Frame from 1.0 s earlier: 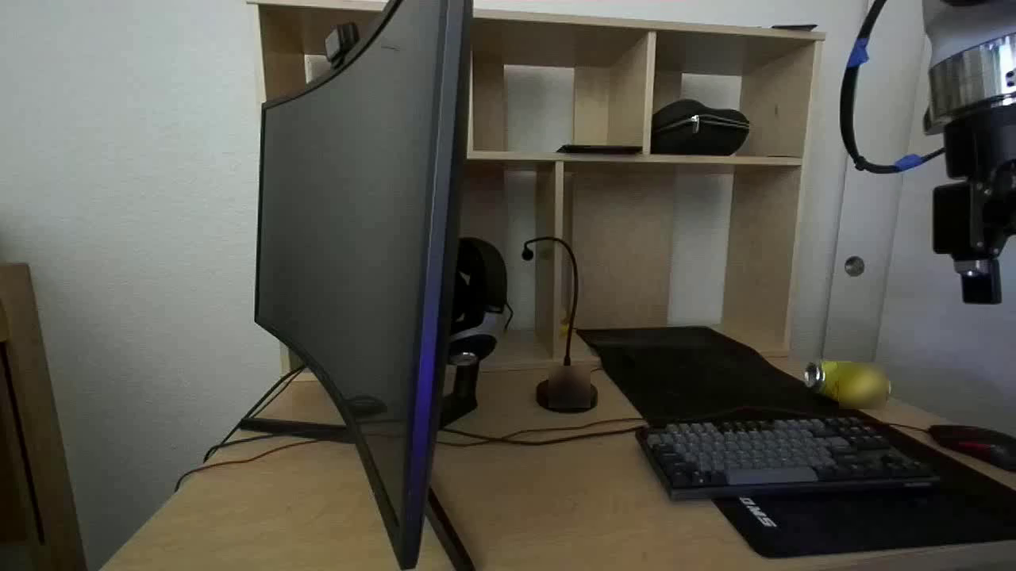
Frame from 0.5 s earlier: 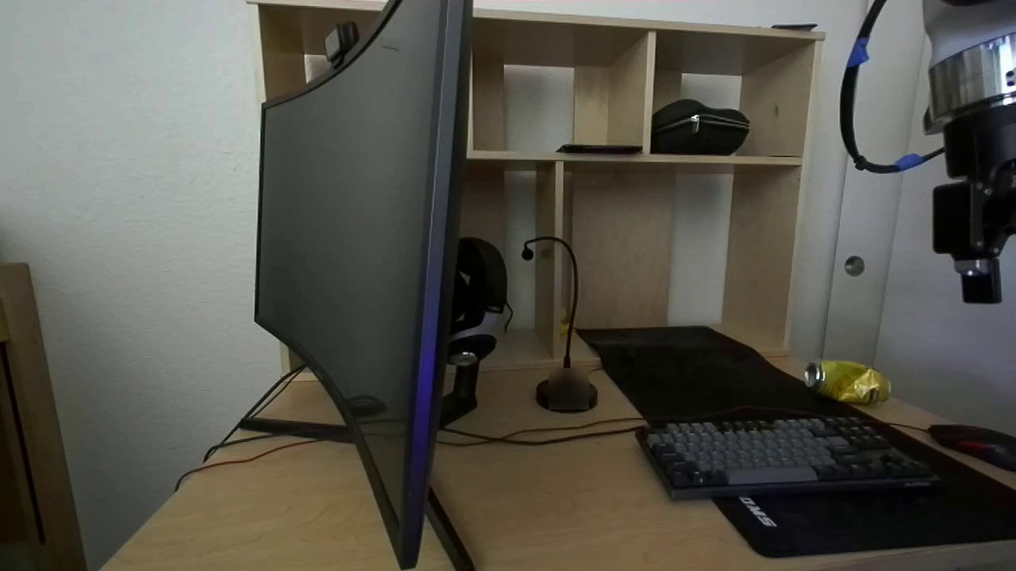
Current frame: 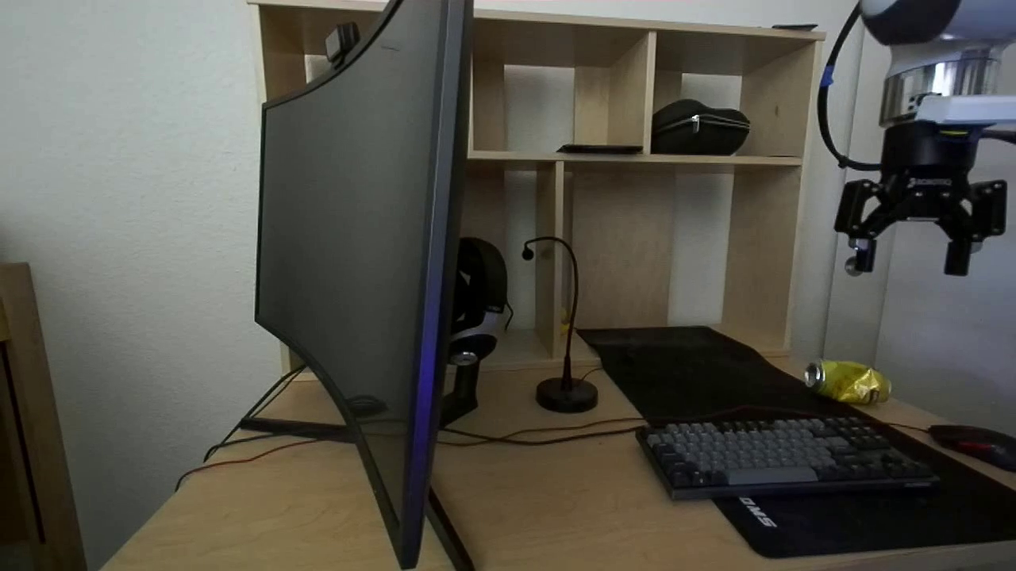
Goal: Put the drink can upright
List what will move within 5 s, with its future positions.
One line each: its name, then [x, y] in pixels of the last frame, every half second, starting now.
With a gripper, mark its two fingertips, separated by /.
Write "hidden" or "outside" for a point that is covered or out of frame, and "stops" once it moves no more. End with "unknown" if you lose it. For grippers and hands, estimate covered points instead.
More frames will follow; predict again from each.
gripper: [948, 273]/[866, 271] [914, 273]/[834, 268] [948, 291]/[870, 282] [946, 310]/[872, 298] [971, 349]/[908, 330] [949, 354]/[895, 336] [919, 371]/[885, 355] [896, 380]/[867, 363] [874, 389]/[852, 371] [873, 394]/[850, 376] [864, 401]/[849, 388]

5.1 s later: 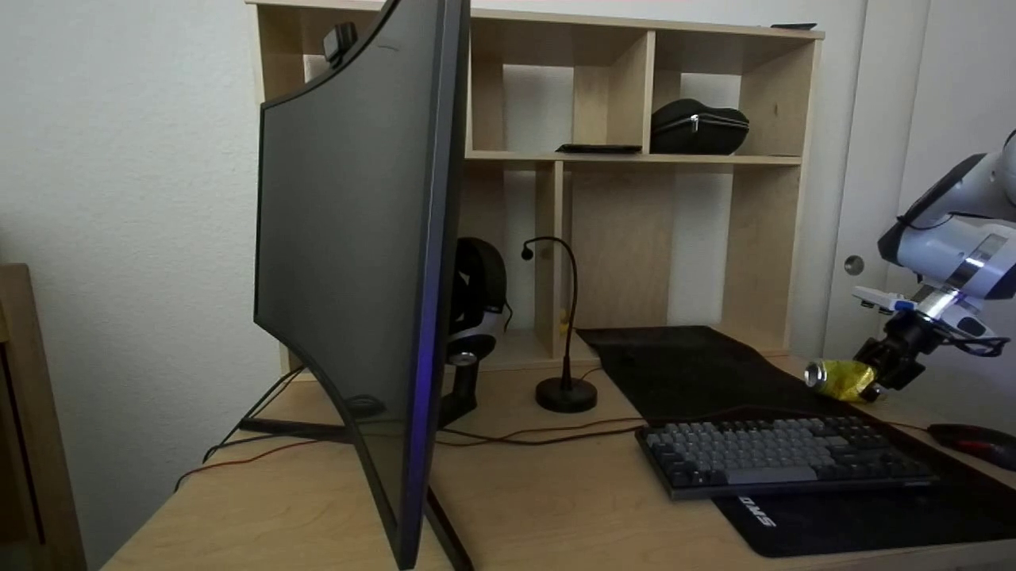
yellow drink can: [845, 381] [843, 371] [833, 353] [822, 333] [819, 331] [817, 330] hidden hidden hidden hidden [806, 358]
gripper: [864, 401]/[849, 388] [867, 396]/[851, 383] [845, 342]/[825, 328] [846, 336]/[822, 322] [844, 351]/[818, 337] [848, 327]/[819, 315] [841, 329]/[811, 319] [828, 340]/[797, 332] [823, 340]/[792, 330] [827, 337]/[783, 323] [846, 340]/[796, 330]

